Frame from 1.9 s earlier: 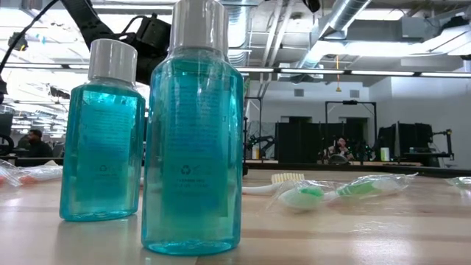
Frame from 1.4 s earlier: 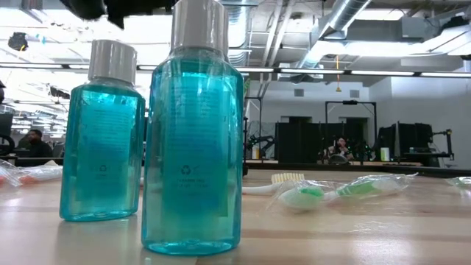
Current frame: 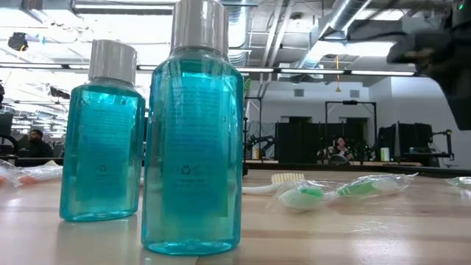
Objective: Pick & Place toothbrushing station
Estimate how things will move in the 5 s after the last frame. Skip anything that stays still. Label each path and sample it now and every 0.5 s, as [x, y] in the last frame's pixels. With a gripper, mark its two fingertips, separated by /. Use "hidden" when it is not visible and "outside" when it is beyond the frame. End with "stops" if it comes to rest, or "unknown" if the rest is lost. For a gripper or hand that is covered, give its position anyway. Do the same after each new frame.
plastic-wrapped pale toothbrush: [462, 182] [462, 182] [462, 182] [462, 182] [442, 172] [339, 124] [270, 74] [251, 58] [247, 49] [254, 71] [238, 82]
robot's left gripper: outside outside outside outside outside outside outside outside outside outside [181, 5]/outside
robot's right gripper: [467, 130]/outside outside outside outside outside [329, 120]/[329, 120] [267, 69]/[267, 69] [245, 57]/[245, 57] [250, 39]/[250, 39] [256, 73]/[256, 73] [237, 77]/[237, 77]

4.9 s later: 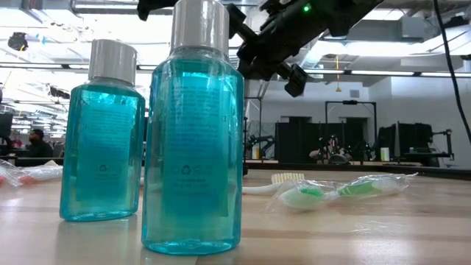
robot's left gripper: [182, 4]/outside [181, 6]/outside [181, 6]/outside [181, 6]/outside [181, 6]/outside [181, 6]/outside [181, 6]/outside [181, 6]/outside [181, 6]/outside [182, 1]/outside [169, 47]/[168, 41]
robot's right gripper: [238, 76]/[238, 76] [237, 80]/[237, 80] [228, 107]/[228, 107] [225, 106]/[225, 106] [228, 117]/[228, 117] [229, 121]/[231, 121] [220, 117]/[237, 125] [210, 102]/[224, 108] [208, 58]/[221, 68] outside [275, 13]/[273, 30]

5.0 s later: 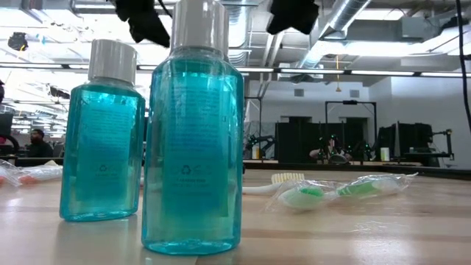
plastic-wrapped green toothbrush: [341, 191] [341, 191] [335, 189] [344, 140] [307, 111] [270, 82] [233, 54] hidden hidden hidden hidden
robot's left gripper: [169, 47]/[168, 41] [181, 76]/[183, 73] [186, 76]/[190, 73] [209, 60]/[214, 54] [226, 32]/[231, 26] outside outside outside outside outside outside
robot's right gripper: [275, 13]/[273, 30] [347, 138]/[325, 141] [354, 198]/[330, 197] [340, 138]/[340, 138] outside [241, 9]/[241, 9] [236, 47]/[236, 47] [219, 68]/[219, 68] [224, 86]/[224, 86] [229, 77]/[229, 77] [226, 69]/[226, 69]

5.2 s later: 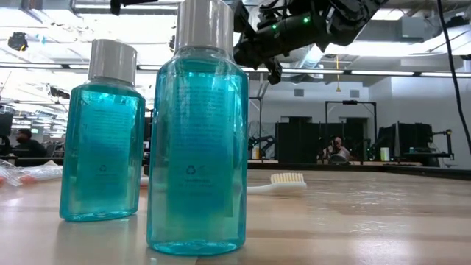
robot's left gripper: outside outside outside outside outside [168, 6]/[169, 1] [171, 5]/[172, 0] [172, 7]/[173, 3] [171, 13]/[172, 8] [149, 52]/[152, 45] [109, 131]/[121, 122]
robot's right gripper: [225, 59]/[225, 59] [222, 64]/[222, 65] [214, 78]/[214, 78] [213, 85]/[213, 85] [232, 82]/[232, 82] [245, 95]/[245, 95] [238, 106]/[238, 106] [221, 92]/[230, 109] [240, 65]/[252, 87] [280, 5]/[287, 29] outside

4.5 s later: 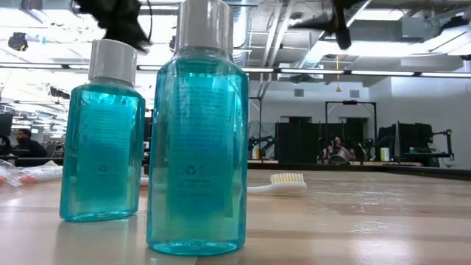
plastic-wrapped orange toothbrush: [35, 174] [35, 174] [35, 174] [35, 174] [35, 174] [35, 174] [35, 174] [43, 174] [148, 125] [166, 65] [164, 44]
robot's left gripper: [149, 52]/[152, 45] [109, 131]/[121, 122] [98, 153]/[113, 144] [87, 163]/[103, 154] [84, 154]/[101, 144] [80, 161]/[97, 154] [90, 176]/[107, 169] [113, 176]/[114, 176] [166, 91]/[166, 91] [171, 28]/[171, 28] [168, 9]/[168, 9]
robot's right gripper: [280, 5]/[287, 29] outside outside outside outside outside outside outside outside outside outside

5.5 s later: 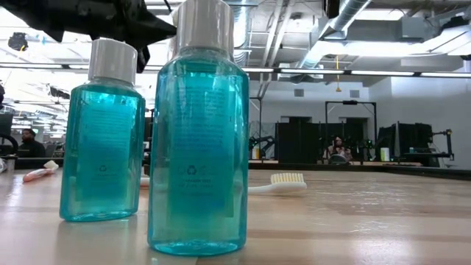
plastic-wrapped orange toothbrush: [174, 63] [163, 96] [150, 115] [149, 118] [150, 118] [151, 118] hidden hidden hidden hidden hidden
robot's left gripper: [177, 31]/[177, 31] [165, 68]/[165, 68] [152, 92]/[152, 89] [149, 99]/[142, 74] [140, 129]/[138, 111] [154, 85]/[155, 68] [116, 75]/[123, 59] [60, 71]/[76, 58] [64, 69]/[67, 52] [36, 107]/[15, 99] [23, 117]/[6, 108]
robot's right gripper: outside outside outside outside outside outside outside outside/[279, 5] outside/[281, 13] outside/[283, 10] outside/[283, 9]

